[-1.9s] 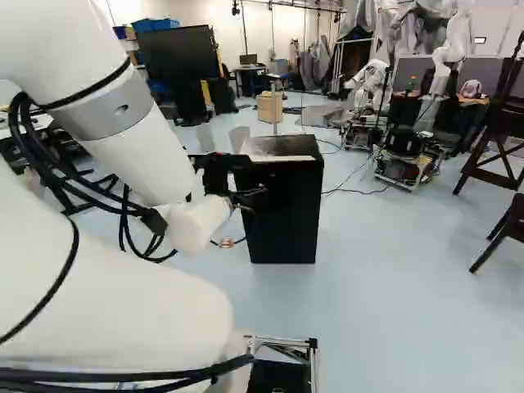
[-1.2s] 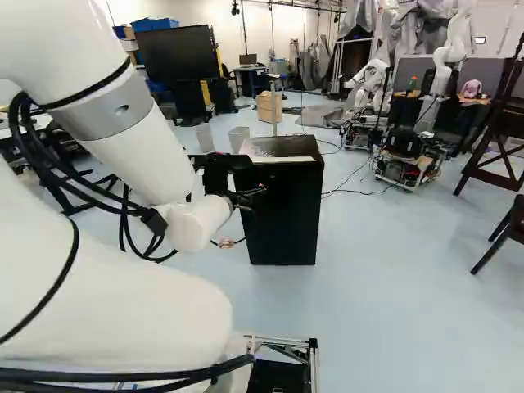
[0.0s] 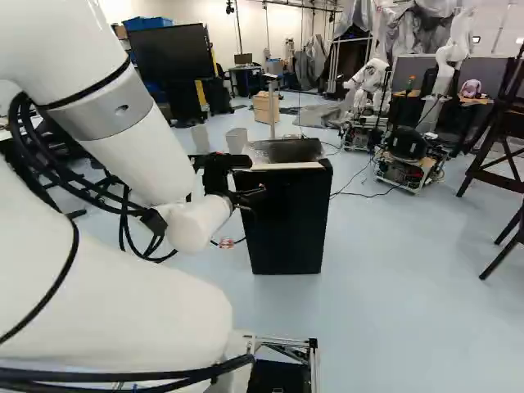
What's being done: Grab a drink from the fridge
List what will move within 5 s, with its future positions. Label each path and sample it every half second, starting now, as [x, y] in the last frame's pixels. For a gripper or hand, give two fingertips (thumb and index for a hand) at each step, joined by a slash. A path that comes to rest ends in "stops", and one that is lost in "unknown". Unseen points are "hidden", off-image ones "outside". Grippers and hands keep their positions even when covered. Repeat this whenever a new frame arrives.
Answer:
black mini fridge door: [284, 219] [290, 222] [295, 225] [298, 227] stops
black gripper with orange fingertips: [227, 176]/[264, 187] [227, 176]/[264, 187] [227, 176]/[264, 187] [227, 176]/[264, 187] [226, 175]/[263, 185] [221, 170]/[258, 181] [218, 168]/[254, 180] [215, 168]/[251, 181] [213, 169]/[248, 182] [217, 175]/[248, 189] [221, 181]/[248, 195]
human hand on the left: outside outside outside outside outside outside outside outside [234, 111]/[229, 118] [279, 119]/[274, 124] [322, 125]/[318, 130]

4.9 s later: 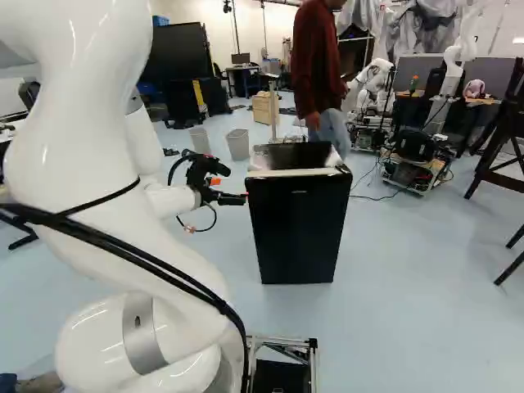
black gripper with orange fingertips: [220, 181]/[248, 195] [224, 181]/[247, 197] [227, 180]/[247, 200] [230, 179]/[247, 200] [232, 179]/[249, 199] [235, 180]/[252, 201] [239, 183]/[255, 203] [242, 184]/[259, 205] [243, 185]/[260, 204] [245, 185]/[262, 203] [247, 186]/[264, 204]
human hand on the left: [318, 125]/[314, 130] [346, 126]/[340, 130] [373, 126]/[367, 130] [393, 104]/[387, 107] [380, 70]/[372, 69] [392, 110]/[384, 110] [408, 156]/[400, 158] outside outside outside outside

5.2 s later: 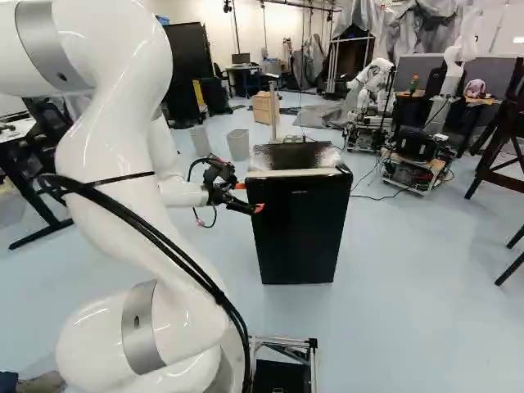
black gripper with orange fingertips: [248, 186]/[264, 205] [243, 193]/[262, 210] [236, 193]/[255, 209] [232, 189]/[251, 205] [234, 185]/[252, 201] [238, 183]/[255, 200] [241, 181]/[257, 199] [243, 180]/[258, 198] [245, 180]/[260, 198] [247, 179]/[261, 199] [249, 181]/[263, 202]

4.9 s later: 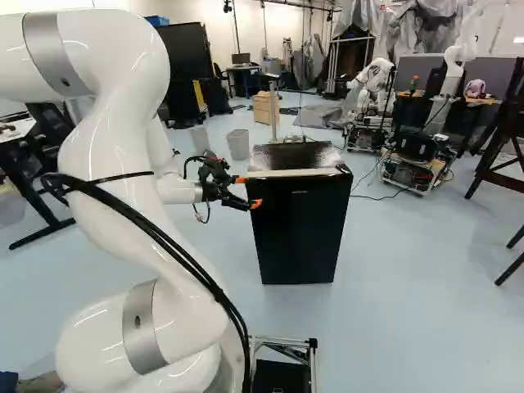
black mini fridge door: [299, 227] [298, 232] [299, 237] [300, 242] [303, 246] [305, 248] [309, 251] [315, 255] [322, 258] [329, 261] [339, 263]
black gripper with orange fingertips: [249, 180]/[263, 201] [249, 186]/[263, 206] [249, 193]/[263, 214] [252, 200]/[266, 223] [256, 208]/[271, 232] [263, 214]/[279, 241] [274, 220]/[290, 251] [291, 227]/[301, 262] [310, 233]/[313, 274] [329, 238]/[326, 282] [351, 241]/[341, 285]

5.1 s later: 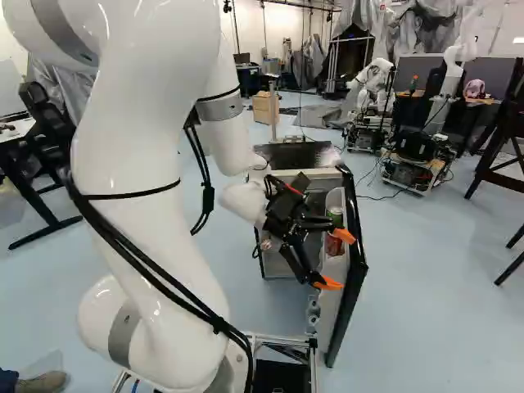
black mini fridge door: [341, 264] [349, 264] [358, 264] [363, 264] stops
black gripper with orange fingertips: [355, 242]/[344, 286] [363, 241]/[353, 287] [371, 241]/[363, 288] [364, 234]/[362, 277] [336, 217]/[346, 251] [308, 201]/[330, 224] [291, 193]/[318, 208] [281, 190]/[310, 201] [275, 192]/[305, 198] [277, 196]/[305, 203] [278, 202]/[305, 210]

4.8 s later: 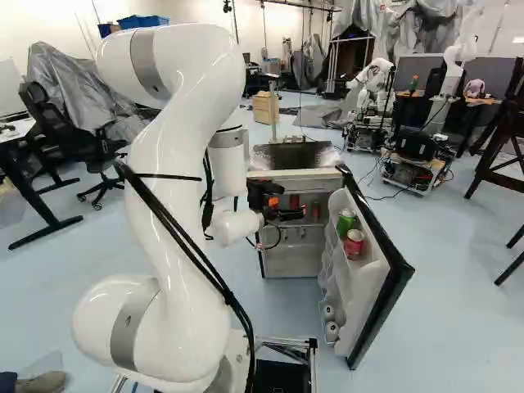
black gripper with orange fingertips: [278, 200]/[305, 206] [278, 205]/[305, 215] [278, 209]/[304, 221] [278, 214]/[304, 226] [278, 216]/[305, 229] [279, 218]/[305, 230] [281, 216]/[306, 229] [283, 215]/[307, 228] [287, 216]/[309, 229] stops

